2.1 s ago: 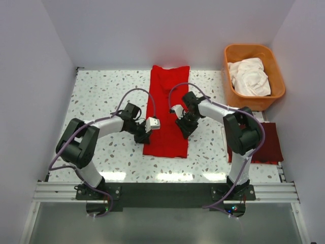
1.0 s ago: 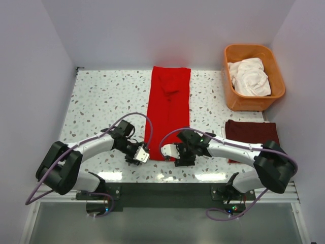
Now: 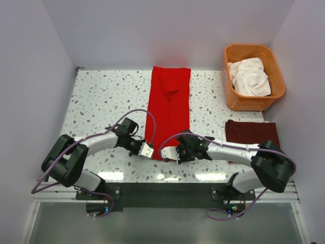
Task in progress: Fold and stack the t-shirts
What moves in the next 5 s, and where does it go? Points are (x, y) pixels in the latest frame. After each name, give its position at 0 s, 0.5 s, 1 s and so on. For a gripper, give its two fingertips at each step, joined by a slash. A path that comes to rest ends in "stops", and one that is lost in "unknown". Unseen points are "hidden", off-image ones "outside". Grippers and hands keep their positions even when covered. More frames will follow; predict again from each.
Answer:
bright red t-shirt: (168, 114) (170, 120) (170, 112) (170, 108) (170, 105) stops
robot's left gripper: (148, 155)/(148, 155) (144, 160)/(144, 161) (148, 134)/(148, 134) (152, 114)/(152, 114) (155, 105)/(154, 105) (149, 100)/(149, 105) (145, 114)/(144, 121) (146, 129)/(144, 136) (146, 130)/(145, 132) (146, 127)/(145, 132) (146, 129)/(146, 129)
robot's right gripper: (182, 157)/(182, 157) (184, 163)/(184, 163) (186, 139)/(186, 139) (185, 118)/(185, 118) (186, 109)/(186, 109) (186, 107)/(187, 100) (182, 121)/(183, 114) (184, 139)/(184, 133) (184, 133)/(184, 133) stops

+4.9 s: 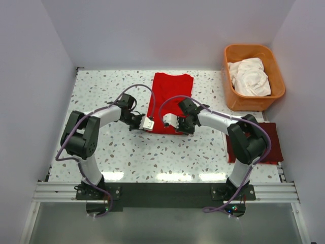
bright red t-shirt: (170, 105) (170, 107) (171, 128) (172, 136) (173, 130) (175, 129) (177, 125) (178, 124) (179, 123) (179, 123) (181, 120)
robot's left gripper: (146, 130)/(146, 130) (146, 119)/(146, 119) (144, 145)/(144, 145) (149, 124)/(149, 124) (153, 111)/(153, 111) (154, 113)/(154, 113) (157, 107)/(157, 107) (159, 104)/(160, 106) (142, 93)/(145, 97) (166, 103)/(169, 106) (161, 103)/(163, 103)
robot's right gripper: (185, 133)/(185, 133) (188, 121)/(188, 121) (194, 139)/(194, 139) (194, 127)/(194, 127) (188, 112)/(188, 112) (191, 115)/(191, 115) (195, 108)/(195, 108) (198, 113)/(198, 112) (198, 103)/(202, 98) (186, 107)/(187, 107) (182, 106)/(185, 106)

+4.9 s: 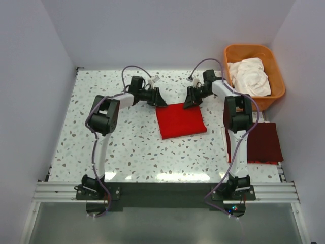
bright red t-shirt: (181, 120) (181, 120) (181, 120) (178, 120) (178, 120) (178, 120) (179, 120) (180, 123) (179, 125) (178, 129) (195, 133)
robot's left gripper: (165, 105)/(167, 105) (165, 112)/(166, 113) (169, 137)/(170, 136) (152, 134)/(153, 133) (170, 112)/(172, 121) (192, 132)/(191, 141) (196, 135)/(196, 135) (196, 134)/(196, 134) (192, 139)/(192, 139) (192, 140)/(191, 142) (176, 120)/(176, 138)
robot's right gripper: (183, 108)/(185, 108) (185, 111)/(189, 111) (188, 133)/(190, 134) (180, 143)/(182, 144) (197, 115)/(204, 115) (206, 122)/(217, 125) (203, 123)/(216, 129) (194, 125)/(204, 134) (186, 129)/(192, 139) (186, 134)/(186, 135) (200, 134)/(201, 134)

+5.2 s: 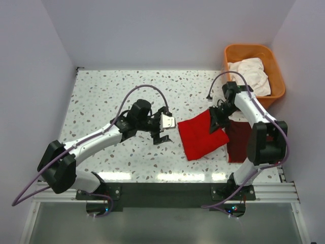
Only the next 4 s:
bright red t-shirt: (202, 135) (222, 134) (234, 128) (240, 131) (246, 136) (249, 138) stops
robot's left gripper: (170, 121)/(171, 140) (162, 124)/(164, 142) (161, 125)/(163, 143) (160, 127)/(162, 145) (160, 129)/(162, 146) (161, 128)/(163, 146) (160, 127)/(162, 144) (145, 108)/(155, 122) (109, 106)/(124, 113)
robot's right gripper: (210, 133)/(211, 133) (228, 133)/(229, 132) (240, 127)/(241, 127) (249, 131)/(250, 131) (260, 136)/(261, 136) (264, 140)/(265, 140) (270, 134)/(284, 127) (249, 113)/(264, 104) (196, 116)/(207, 108)

